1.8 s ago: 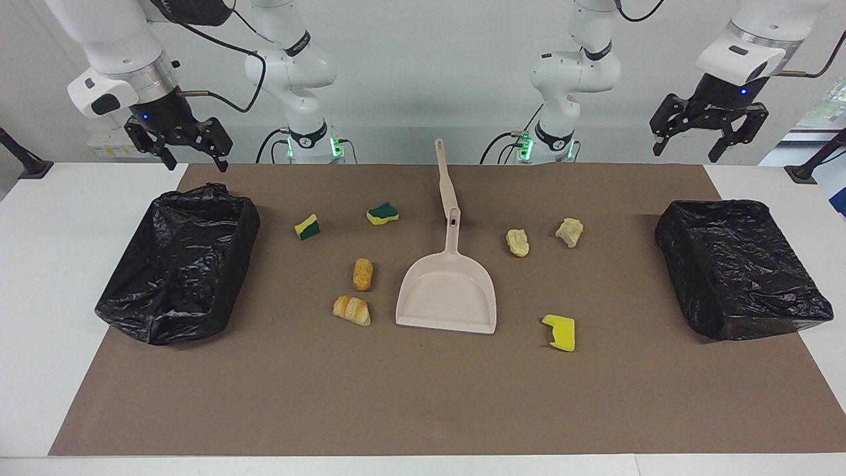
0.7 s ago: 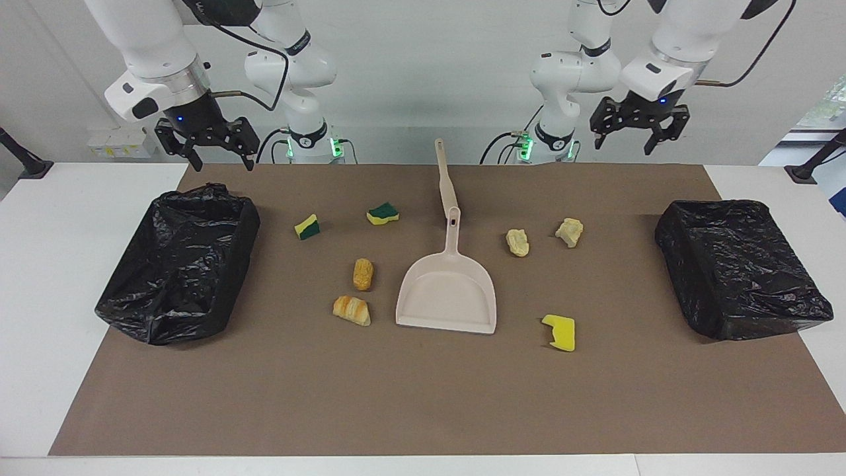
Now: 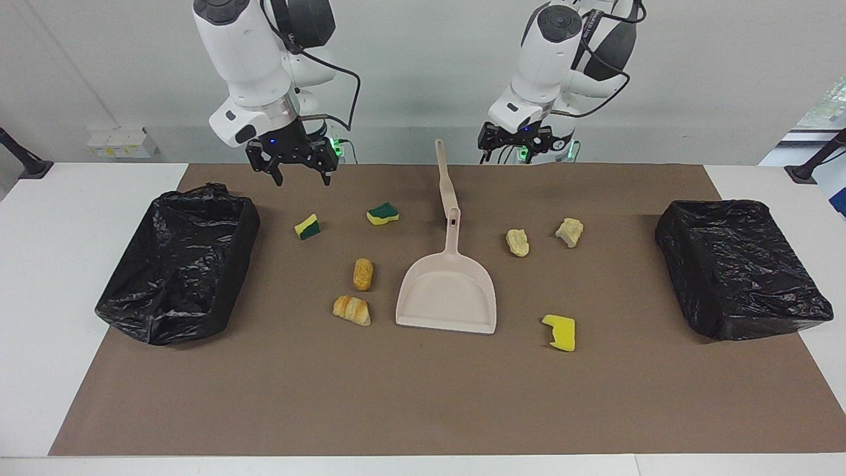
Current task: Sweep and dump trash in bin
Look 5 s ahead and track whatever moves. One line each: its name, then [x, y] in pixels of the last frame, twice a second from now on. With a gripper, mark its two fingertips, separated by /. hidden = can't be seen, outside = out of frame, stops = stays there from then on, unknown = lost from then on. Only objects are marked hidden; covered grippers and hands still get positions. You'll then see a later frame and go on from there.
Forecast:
beige dustpan: [447, 286] [447, 286] [447, 286] [447, 286] [447, 286] [447, 286] [444, 287] [436, 294] [423, 299] [421, 281] [417, 266]
beige hand brush: [446, 182] [446, 182] [446, 182] hidden hidden hidden hidden [525, 203] [603, 270] [610, 307] [613, 333]
robot's left gripper: [490, 160]/[527, 162] [454, 159]/[488, 162] [431, 162]/[461, 165] [427, 165]/[455, 168] [440, 167]/[448, 167] [459, 157]/[467, 158] [499, 162]/[508, 163] [554, 189]/[564, 191] [598, 236]/[609, 237] [616, 284]/[628, 287] [616, 297]/[628, 301]
robot's right gripper: [281, 183]/[325, 183] [344, 217]/[384, 221] [397, 227]/[433, 235] [425, 230]/[460, 236] [433, 229]/[461, 234] [439, 229]/[461, 232] [440, 234]/[451, 236] [416, 248]/[428, 247] [387, 242]/[399, 238] [366, 247]/[374, 239] [355, 241]/[360, 231]

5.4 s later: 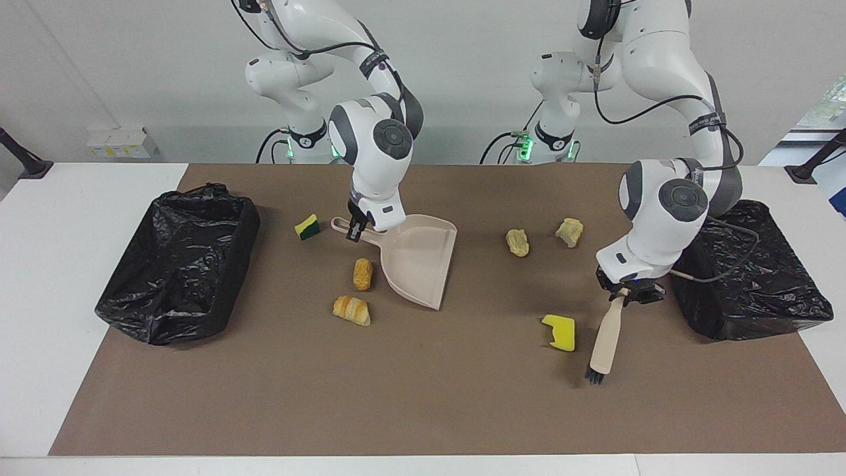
beige dustpan: [414, 257] [414, 245] [414, 245] [413, 245] [411, 246] [410, 246] [411, 246] [419, 243] [430, 240] [428, 242] [422, 245]
beige hand brush: [608, 335] [578, 323] [570, 284] [568, 246] [589, 223] [604, 213] [586, 218] [553, 228] [516, 237] [486, 231] [462, 223]
notched yellow sponge piece: [560, 332] [551, 318] [534, 286] [514, 263] [504, 259] [504, 259] [504, 259] [495, 261] [482, 263] [454, 261] [427, 261]
pale bread piece: [517, 242] [517, 242] [517, 242] [515, 241] [513, 238] [513, 238] [513, 238] [499, 238] [480, 238] [457, 229] [439, 225]
pale bread piece: [570, 233] [570, 233] [570, 233] [570, 233] [570, 233] [570, 233] [562, 236] [537, 243] [504, 252] [469, 249] [440, 247]
robot's left gripper: [610, 298]/[620, 303] [594, 282]/[603, 288] [585, 235]/[593, 242] [586, 203]/[594, 208] [588, 192]/[598, 192] [586, 183]/[595, 180] [566, 191]/[574, 188] [534, 212]/[543, 210] [505, 214]/[514, 214] [463, 201]/[471, 202] [452, 199]/[461, 200]
robot's right gripper: [350, 238]/[353, 228] [358, 234]/[360, 224] [358, 235]/[359, 225] [355, 236]/[356, 226] [354, 236]/[356, 226] [354, 236]/[355, 226] [354, 236]/[356, 226] [368, 233]/[369, 224] [376, 232]/[377, 223] [379, 230]/[380, 221] [367, 235]/[369, 226]

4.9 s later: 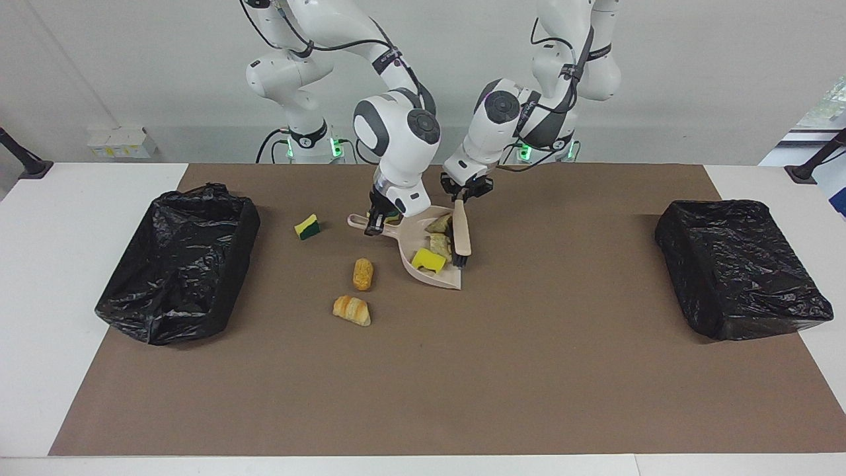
beige dustpan: [423, 245] [418, 247] [408, 235] [356, 226] [293, 233] [231, 239] [183, 230] [138, 217] [137, 214] [136, 208] [177, 221]
beige hand brush: [460, 225] [472, 216] [492, 189] [481, 181] [462, 180] [446, 180] [444, 182] [443, 184] [438, 183] stops
notched yellow sponge piece: [428, 260] [422, 264] [412, 252] [363, 246] [294, 253] [227, 259] [182, 252] [148, 242] [174, 248] [198, 250] [200, 250]
pale bread piece: [439, 225] [439, 227] [429, 215] [381, 204] [323, 212] [265, 218] [236, 218] [220, 218] [224, 226] stops
pale bread piece: [440, 246] [438, 250] [428, 236] [379, 228] [314, 235] [252, 242] [209, 237] [174, 229] [208, 241] [222, 242] [223, 242]
robot's left gripper: [452, 200]/[461, 201] [463, 188]/[472, 188] [485, 159]/[494, 159] [469, 152]/[478, 151] [445, 153]/[454, 152] [436, 156]/[445, 156] [432, 158]/[440, 157] [432, 159]/[441, 159] [423, 158]/[449, 157] [439, 173]/[472, 173] [514, 191]/[552, 193]
robot's right gripper: [369, 234]/[371, 225] [360, 237]/[363, 228] [348, 228]/[351, 220] [293, 225]/[296, 215] [223, 227]/[228, 216] [151, 223]/[159, 212] [80, 202]/[89, 192] [49, 191]/[56, 180] [46, 182]/[51, 170] [43, 174]/[51, 163] [108, 193]/[118, 184]

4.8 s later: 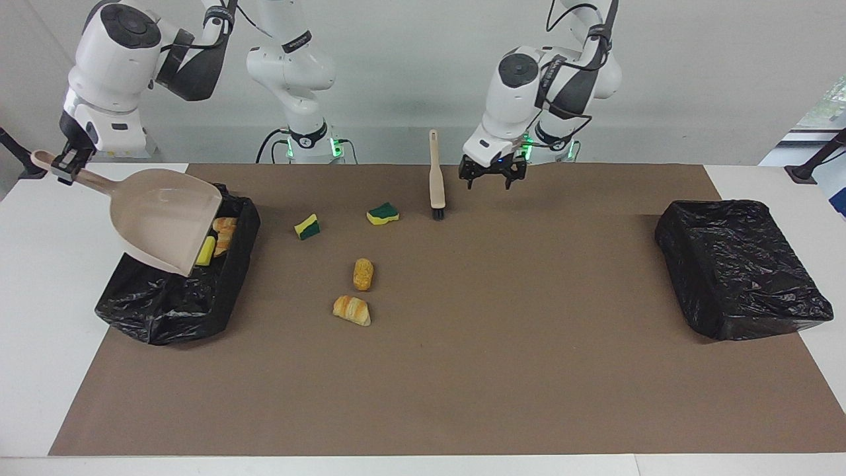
beige dustpan: [157, 216] [198, 227] [276, 246] [355, 263] [416, 279] [442, 289] stops
robot's left gripper: [471, 187]/[506, 187] [561, 180]/[602, 183] [612, 151]/[658, 155] [621, 158]/[669, 160] [629, 156]/[677, 159] [632, 152]/[680, 157] [637, 151]/[685, 156] [636, 152]/[684, 157] [641, 149]/[690, 154] stops
robot's right gripper: [66, 182]/[75, 172] [167, 199]/[179, 190] [264, 210]/[276, 204] [350, 213]/[363, 210] [413, 219]/[425, 219] [436, 236]/[448, 237] [432, 231]/[458, 231] [419, 198]/[453, 196] [410, 174]/[441, 170] [411, 160]/[441, 157] [412, 150]/[441, 146]

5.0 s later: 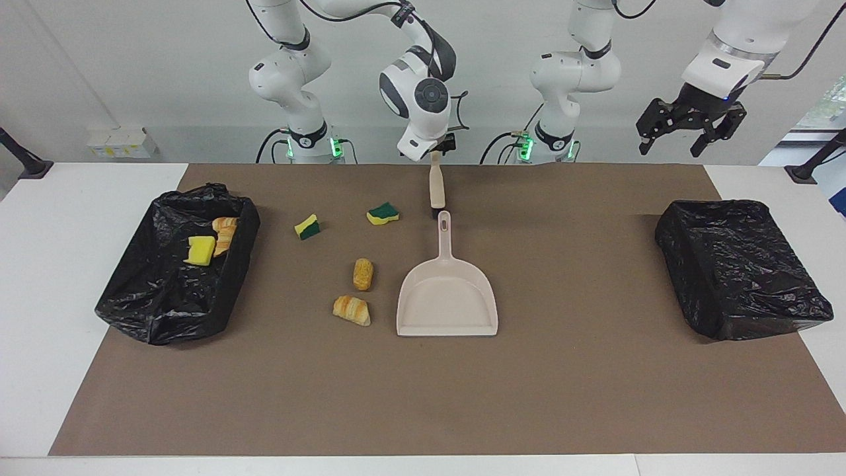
beige dustpan: [447, 291] [447, 291] [447, 291] [447, 291] [447, 291] [447, 291] [440, 294] [456, 287] [460, 272] [474, 251] [482, 239]
beige hand brush: [436, 181] [436, 181] [435, 181] [398, 189] [354, 199] [291, 217] [286, 202] [315, 216] [346, 233] [365, 239] [348, 238]
small yellow-green sponge piece: [307, 227] [307, 227] [307, 227] [307, 227] [307, 227] [307, 227] [307, 227] [325, 229] [358, 240] [382, 250] [380, 251]
robot's left gripper: [646, 150]/[694, 151] [647, 147]/[695, 148] [603, 151]/[651, 155] [499, 189]/[541, 193] [441, 227]/[477, 231] [431, 236]/[465, 240] [440, 238]/[452, 239] [475, 233]/[486, 238] [503, 230]/[511, 239] [525, 221]/[530, 231] [536, 215]/[540, 225]
robot's right gripper: [412, 150]/[441, 146] [419, 151]/[438, 149] [425, 151]/[433, 151] [411, 152]/[420, 152] [354, 163]/[363, 166] [303, 179]/[312, 182] [298, 166]/[306, 169] [323, 182]/[332, 185] [358, 196]/[367, 199] [384, 200]/[392, 204] [350, 199]/[359, 202]

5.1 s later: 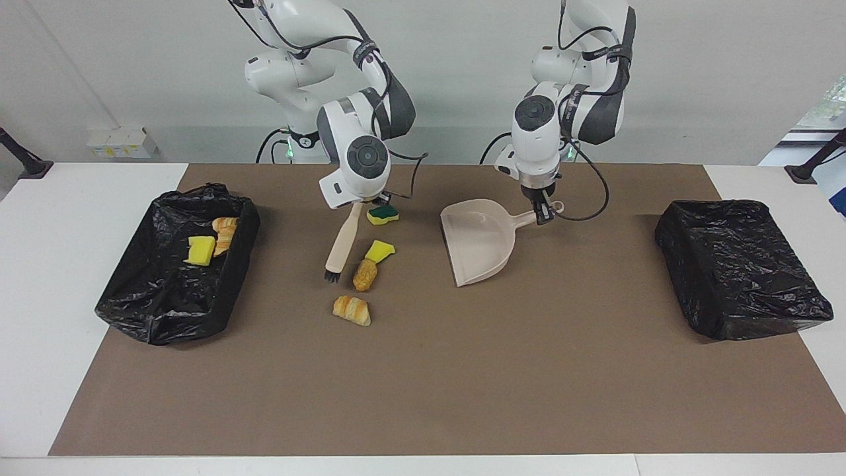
beige hand brush: [346, 238] [335, 266] [332, 275] [318, 291] [350, 278] [391, 259] [426, 243] [449, 226] [424, 214] [368, 210] [356, 189]
small yellow-green sponge piece: [379, 251] [379, 251] [379, 251] [379, 251] [384, 243] [388, 237] stops
golden oval bread roll: [365, 275] [365, 275] [365, 275] [365, 275] [380, 266] [406, 253] [440, 240] [471, 238] [494, 239] [489, 236] [480, 223]
striped croissant piece: [352, 311] [352, 311] [352, 311] [352, 311] [382, 301] [417, 288] [446, 278] [474, 272] [490, 268] [484, 265] [473, 251]
robot's right gripper: [346, 201]/[355, 204] [314, 226]/[324, 225] [298, 245]/[308, 243] [288, 259]/[297, 256] [332, 241]/[341, 239] [375, 217]/[384, 215] [420, 208]/[429, 207] [449, 192]/[457, 189] [412, 175]/[422, 173] [380, 170]/[388, 173] [376, 152]/[383, 156]

